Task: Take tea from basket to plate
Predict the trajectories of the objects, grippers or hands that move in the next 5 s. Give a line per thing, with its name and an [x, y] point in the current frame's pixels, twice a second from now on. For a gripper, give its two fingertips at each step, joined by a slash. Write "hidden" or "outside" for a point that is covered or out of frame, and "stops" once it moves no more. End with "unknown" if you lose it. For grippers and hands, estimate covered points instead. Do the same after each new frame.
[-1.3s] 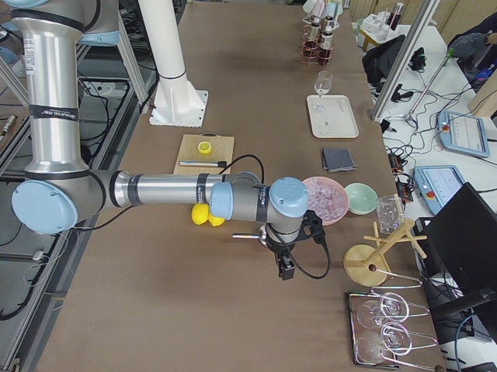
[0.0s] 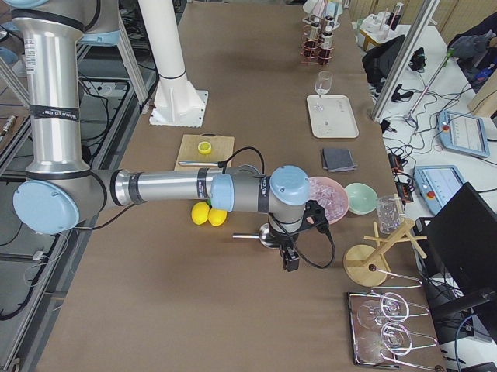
robot's left gripper: outside outside outside outside outside outside outside outside outside/[335, 1] [321, 1]/[333, 4] [325, 2]/[329, 3]
robot's right gripper: [276, 240]/[287, 267] [276, 239]/[287, 266] [274, 241]/[285, 268] [273, 241]/[283, 268] [272, 238]/[282, 265] [270, 240]/[279, 267] [267, 247]/[276, 274] [265, 249]/[274, 276] stops

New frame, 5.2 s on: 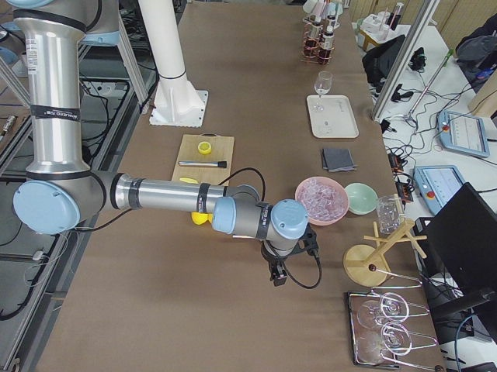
tea bottle with white cap: [326, 45] [318, 36] [310, 28] [300, 26] [298, 38] [294, 47] [289, 55] [286, 64] [291, 75] [288, 85] [285, 94]
copper wire bottle basket: [318, 43] [310, 33] [301, 24] [291, 22] [289, 33] [284, 41] [279, 50] [275, 58] [280, 70] [276, 79] [272, 88]
tea bottle with white cap: [313, 37] [304, 28] [294, 19] [284, 15] [281, 27] [276, 34] [272, 42] [268, 50] [271, 64] [267, 73] [264, 82]
tea bottle with white cap: [327, 34] [319, 24] [311, 15] [300, 12] [299, 22] [294, 29] [290, 36] [286, 43] [289, 53] [284, 63] [280, 73]
robot's left gripper: [325, 1]/[329, 2] outside outside outside outside outside [287, 7]/[291, 7] [283, 16]/[287, 16] [281, 27]/[285, 27] [278, 42]/[283, 42] [277, 46]/[282, 46]

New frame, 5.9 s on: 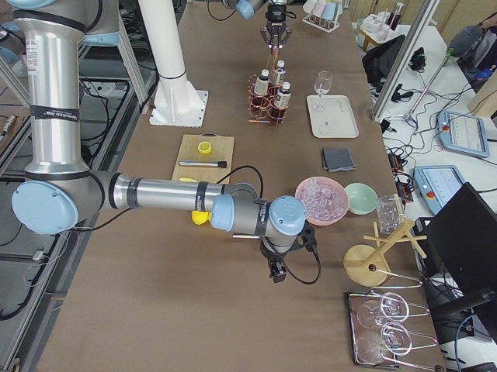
robot's right gripper: [263, 248]/[272, 275] [262, 247]/[271, 274] [263, 246]/[272, 274] [264, 244]/[273, 271] [275, 211]/[278, 237] [294, 153]/[292, 175] [299, 110]/[294, 128] [300, 86]/[294, 101] [297, 80]/[290, 93] [294, 81]/[288, 92] [290, 85]/[285, 93]

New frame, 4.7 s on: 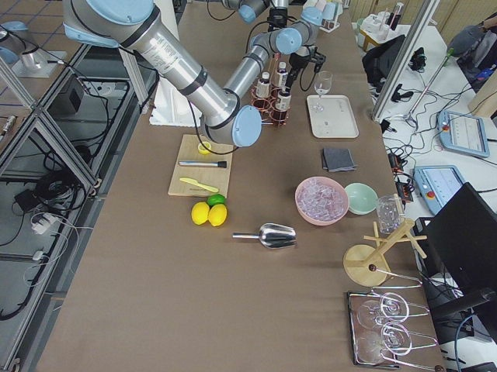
tea bottle with white cap: [282, 106] [282, 106] [280, 102] [278, 98] [290, 98] [305, 100] [319, 102] [327, 108] [333, 114] stops
copper wire bottle basket: [270, 99] [270, 99] [270, 99] [270, 99] [272, 97] [275, 96] [278, 95] [275, 86] [272, 75] [271, 62] [277, 50]
tea bottle with white cap: [262, 93] [262, 93] [262, 93] [261, 92] hidden hidden hidden hidden [263, 68] [263, 56] [270, 45]
tea bottle with white cap: [280, 83] [280, 83] [280, 83] [279, 82] [280, 82] [281, 81] [282, 80] [281, 71] [278, 61] [278, 49] [285, 39]
robot's left gripper: [275, 59]/[279, 59] [275, 59]/[279, 60] [275, 60]/[280, 60] [275, 60]/[280, 60] [275, 60]/[280, 60] [275, 60]/[280, 60] [280, 54]/[284, 54] [281, 42]/[286, 42] [274, 30]/[279, 30] [271, 17]/[276, 17] [281, 6]/[285, 6]
robot's right gripper: [292, 82]/[287, 92] [290, 86]/[285, 94] [287, 89]/[285, 93] [281, 82]/[279, 86] [282, 73]/[281, 77] [307, 76]/[307, 81] [329, 84]/[328, 89] [337, 94]/[336, 99] stops

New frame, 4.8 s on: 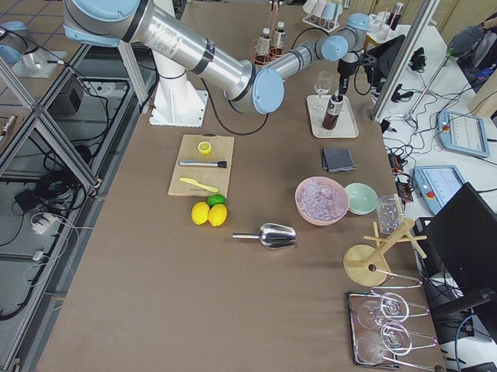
copper wire bottle basket: [270, 53] [289, 45] [303, 42] [314, 42] [321, 39] [318, 38] [315, 38] stops
tea bottle with white cap: [262, 48] [282, 39] [297, 36] [309, 35] [315, 32] [313, 31] [310, 31] stops
tea bottle with white cap: [277, 42] [297, 35] hidden hidden [328, 28] [326, 28] [325, 29] stops
robot's left gripper: [274, 10]/[279, 11] [290, 1]/[294, 1] [304, 3]/[308, 3] outside outside outside outside outside stops
robot's right gripper: [340, 94]/[340, 99] [340, 90]/[340, 99] [336, 79]/[337, 92] [315, 87]/[315, 101] [289, 116]/[291, 133] [266, 154]/[268, 176] [251, 201]/[254, 226] [244, 239]/[249, 268] [246, 251]/[252, 280] [248, 251]/[254, 281] [248, 253]/[255, 282]

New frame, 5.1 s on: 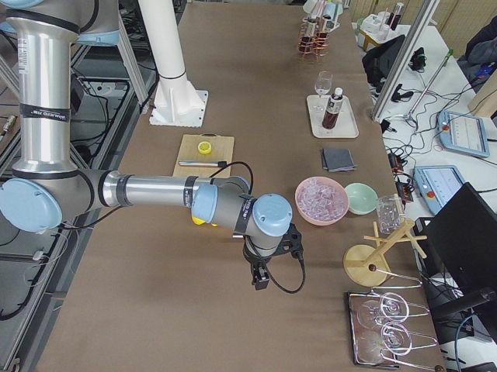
robot's right gripper: [248, 254]/[255, 283] [247, 255]/[255, 284] [248, 254]/[255, 284] [249, 254]/[256, 283] [249, 256]/[257, 285] [252, 265]/[261, 294] stops

